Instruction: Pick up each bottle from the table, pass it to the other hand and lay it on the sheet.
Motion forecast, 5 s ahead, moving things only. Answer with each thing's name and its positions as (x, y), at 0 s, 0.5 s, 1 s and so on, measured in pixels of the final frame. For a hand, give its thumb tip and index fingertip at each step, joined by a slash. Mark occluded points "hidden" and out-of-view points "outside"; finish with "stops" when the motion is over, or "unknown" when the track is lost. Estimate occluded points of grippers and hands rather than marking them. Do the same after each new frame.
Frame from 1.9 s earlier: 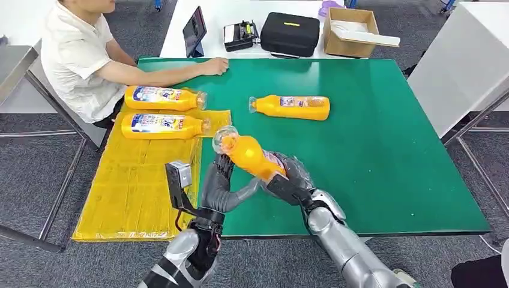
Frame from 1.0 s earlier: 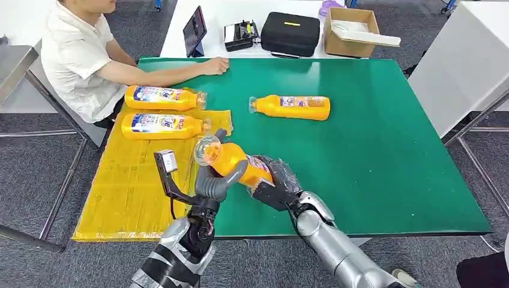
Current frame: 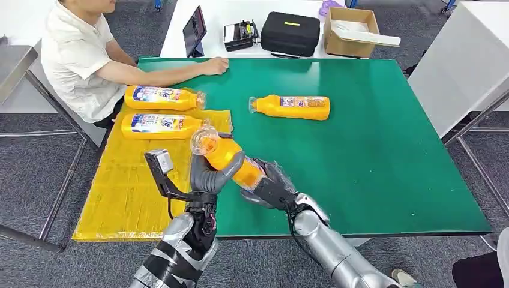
orange detergent bottle: (230, 160) (227, 160) (224, 160) (208, 153) (191, 149) (181, 154) (170, 162) (160, 170) (164, 170) stops
left robot hand: (242, 154)/(229, 135) (239, 152)/(225, 134) (235, 150)/(221, 133) (225, 147)/(208, 132) (213, 155)/(209, 131) (205, 164)/(211, 138) (201, 171)/(203, 148) (196, 177)/(196, 158) (202, 175)/(205, 152) (213, 174)/(211, 154) (220, 169)/(213, 134)
right robot hand: (242, 193)/(251, 158) (240, 193)/(250, 150) (240, 194)/(251, 144) (247, 195)/(261, 147) (250, 195)/(264, 148) (248, 194)/(262, 146) (246, 192)/(261, 144) (244, 190)/(259, 141) (246, 189)/(262, 141) (247, 190)/(262, 142) (251, 190)/(267, 141)

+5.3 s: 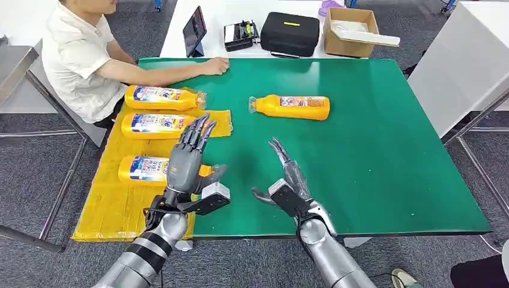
orange detergent bottle: (165, 169) (165, 169) (165, 169) (165, 169) (158, 144) stops
orange detergent bottle: (291, 107) (296, 108) (308, 167) (305, 165) (305, 165) (306, 164) (307, 161) (307, 156) (307, 156) (304, 155) (292, 141)
left robot hand: (224, 166)/(215, 122) (228, 168)/(212, 120) (225, 168)/(203, 119) (243, 178)/(216, 128) (247, 178)/(222, 127) (248, 178)/(223, 127) (251, 179)/(226, 127) (255, 181)/(232, 128) (254, 179)/(228, 129) (247, 171)/(215, 128) (238, 172)/(207, 145)
right robot hand: (253, 190)/(270, 141) (273, 181)/(289, 136) (280, 177)/(303, 133) (299, 170)/(319, 136) (303, 173)/(322, 142) (307, 170)/(327, 141) (311, 168)/(328, 142) (314, 167)/(327, 146) (316, 171)/(327, 148) (318, 175)/(326, 149) (310, 166)/(316, 135)
human hand: (223, 60)/(228, 65) (262, 96)/(272, 103) (274, 151)/(278, 162) (193, 163)/(183, 186) (191, 131)/(192, 153) (212, 90)/(215, 102) (225, 64)/(229, 71) stops

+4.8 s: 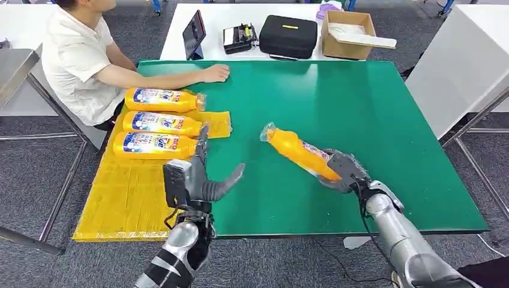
orange detergent bottle: (303, 154) (275, 120) (249, 119) (244, 131) (239, 143) (233, 152) (221, 155) (217, 158) (217, 161) (222, 164) (213, 165)
left robot hand: (243, 165)/(207, 127) (232, 183)/(208, 171) (241, 187)/(220, 163) (240, 184)/(221, 159) (238, 180)/(223, 155) (237, 176)/(222, 147) (234, 167)/(217, 130) (228, 161)/(215, 134) (230, 160)/(220, 140) (241, 165)/(223, 143) (239, 169)/(223, 150)
right robot hand: (319, 178)/(325, 150) (297, 148)/(303, 112) (274, 147)/(276, 108) (269, 158)/(271, 119) (264, 168)/(266, 130) (258, 178)/(259, 140) (247, 183)/(248, 145) (243, 188)/(244, 149) (242, 193)/(245, 148) (251, 192)/(265, 141) (267, 178)/(284, 133)

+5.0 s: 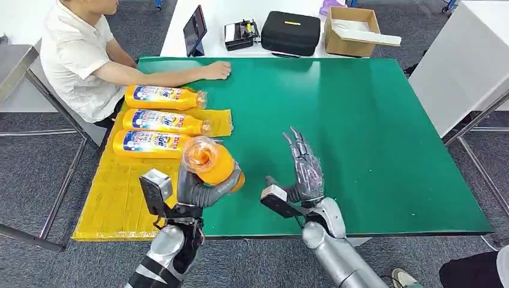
orange detergent bottle: (213, 165) (208, 171) (183, 177) (163, 177) (165, 175) (168, 173) (171, 170) (176, 172) (182, 176) stops
left robot hand: (239, 169)/(223, 150) (218, 188)/(227, 155) (205, 190)/(208, 164) (189, 189)/(189, 162) (191, 185)/(190, 156) (195, 182)/(195, 155) (199, 179)/(200, 153) (208, 180)/(212, 154) (220, 183)/(229, 155) (228, 186)/(222, 146) (236, 188)/(215, 138)
right robot hand: (267, 178)/(284, 133) (285, 173)/(302, 130) (280, 175)/(296, 131) (280, 178)/(297, 134) (277, 181)/(294, 137) (278, 180)/(296, 137) (279, 180)/(297, 137) (281, 183)/(300, 140) (285, 189)/(303, 146) (289, 185)/(316, 143) (293, 180)/(328, 141)
human hand: (225, 64)/(231, 70) (225, 64)/(231, 70) (225, 64)/(231, 70) (225, 64)/(231, 70) (225, 64)/(231, 71) (225, 64)/(231, 71) (225, 64)/(231, 71) (225, 64)/(230, 71) (224, 64)/(229, 70) (215, 59)/(221, 62) (205, 54)/(212, 53)

